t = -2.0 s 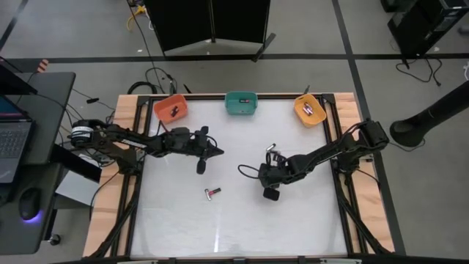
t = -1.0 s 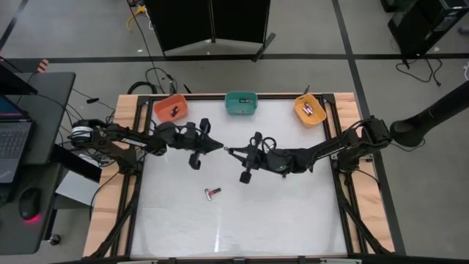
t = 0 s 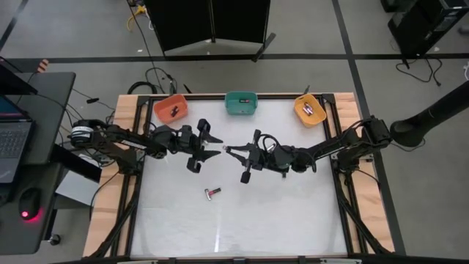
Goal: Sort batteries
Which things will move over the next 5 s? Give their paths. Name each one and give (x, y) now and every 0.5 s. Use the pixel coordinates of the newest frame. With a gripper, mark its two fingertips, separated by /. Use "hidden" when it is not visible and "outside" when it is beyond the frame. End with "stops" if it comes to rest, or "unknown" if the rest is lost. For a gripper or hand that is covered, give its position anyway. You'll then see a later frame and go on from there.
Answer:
black and copper battery: (225, 148) (225, 148) (225, 149) (225, 148) (226, 146) (228, 140) (232, 132) hidden hidden hidden hidden
robot's left gripper: (223, 141)/(221, 151) (227, 142)/(225, 152) (227, 146)/(225, 153) (227, 147)/(226, 149) (227, 146)/(226, 148) (226, 139)/(226, 141) (233, 129)/(233, 132) (226, 122)/(226, 124) (194, 106)/(195, 108) (174, 105)/(175, 106) (172, 107)/(173, 108)
robot's right gripper: (227, 151)/(228, 148) (227, 151)/(227, 148) (227, 150)/(227, 147) (226, 151)/(227, 146) (226, 150)/(228, 144) (227, 149)/(230, 142) (235, 147)/(237, 142) (238, 153)/(239, 150) (244, 152)/(244, 151) (246, 149)/(246, 148) (246, 145)/(247, 144)

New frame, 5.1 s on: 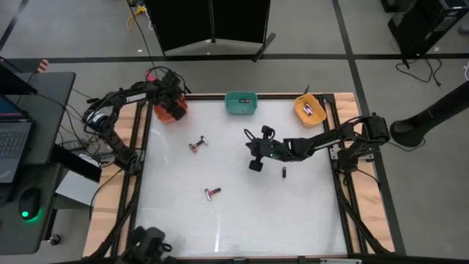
robot's left gripper: (172, 107)/(173, 108) (173, 107)/(175, 109) (172, 100)/(175, 103) (184, 97)/(185, 97) (197, 123)/(197, 123) (198, 138)/(198, 139) (191, 144)/(191, 147) (189, 143)/(190, 150) (190, 143)/(190, 150) (191, 144)/(190, 151) (188, 151)/(187, 153)

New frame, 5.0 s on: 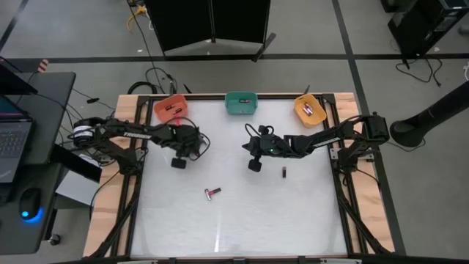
red and black battery: hidden hidden (222, 156) (222, 145) (226, 142) stops
robot's left gripper: (188, 151)/(187, 153) (194, 159)/(193, 161) (224, 157)/(224, 159) (223, 148)/(223, 150) (227, 145)/(227, 147) (230, 142)/(230, 144) stops
robot's right gripper: (243, 147)/(243, 146) (242, 149)/(242, 148) (235, 154)/(235, 154) (229, 150)/(229, 147) (227, 148)/(229, 139) (227, 146)/(228, 138) (227, 144)/(228, 137) stops

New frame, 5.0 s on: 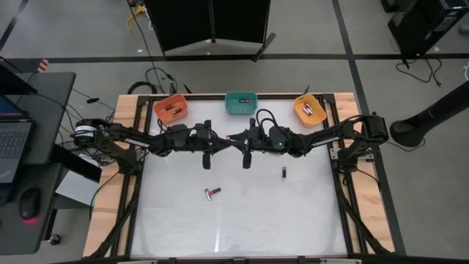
red and black battery: (229, 140) (228, 136) (228, 121) (235, 105) hidden hidden hidden hidden (246, 103) stops
robot's right gripper: (226, 140)/(226, 137) (227, 137)/(227, 135) (226, 122)/(226, 119) (238, 104)/(239, 102) (241, 105)/(241, 103) (241, 109)/(241, 107) (241, 107)/(243, 102) (249, 119)/(249, 118) (270, 145)/(271, 145) (277, 155)/(278, 150) (276, 157)/(278, 151)

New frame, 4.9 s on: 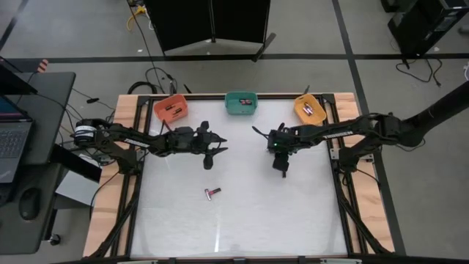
black and copper battery: hidden hidden hidden (235, 149) (236, 148) (236, 148) (236, 148) (236, 147) (237, 147) (237, 143) (230, 139)
robot's left gripper: (227, 141)/(228, 148) (227, 141)/(228, 148) (229, 140)/(230, 147) (234, 147)/(233, 152) (237, 147)/(234, 156) (237, 144)/(235, 153) (241, 147)/(238, 156) (239, 143)/(236, 152) (240, 147)/(239, 150) (240, 145)/(240, 148) (233, 140)/(233, 143)
robot's right gripper: (276, 156)/(278, 150) (276, 158)/(277, 154) (262, 161)/(262, 158) (237, 151)/(237, 149) (237, 151)/(237, 148) (237, 151)/(237, 148) (237, 151)/(237, 148) (236, 149)/(237, 147) (236, 149)/(237, 147) (236, 148)/(237, 143) (243, 141)/(246, 134)

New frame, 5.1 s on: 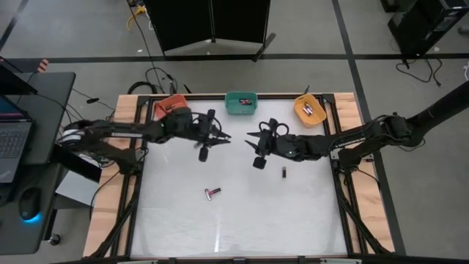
black and copper battery: (229, 139) hidden hidden hidden hidden hidden hidden (180, 106) stops
robot's left gripper: (230, 138)/(230, 141) (200, 118)/(201, 120) (177, 107)/(178, 109) (175, 110)/(176, 111) (174, 109)/(176, 112) (176, 100)/(178, 103) (195, 124)/(195, 124) (202, 168)/(202, 169) (207, 181)/(204, 186) (209, 187)/(205, 193) (210, 190)/(205, 195)
robot's right gripper: (245, 141)/(247, 134) (253, 143)/(253, 143) (254, 144)/(254, 144) stops

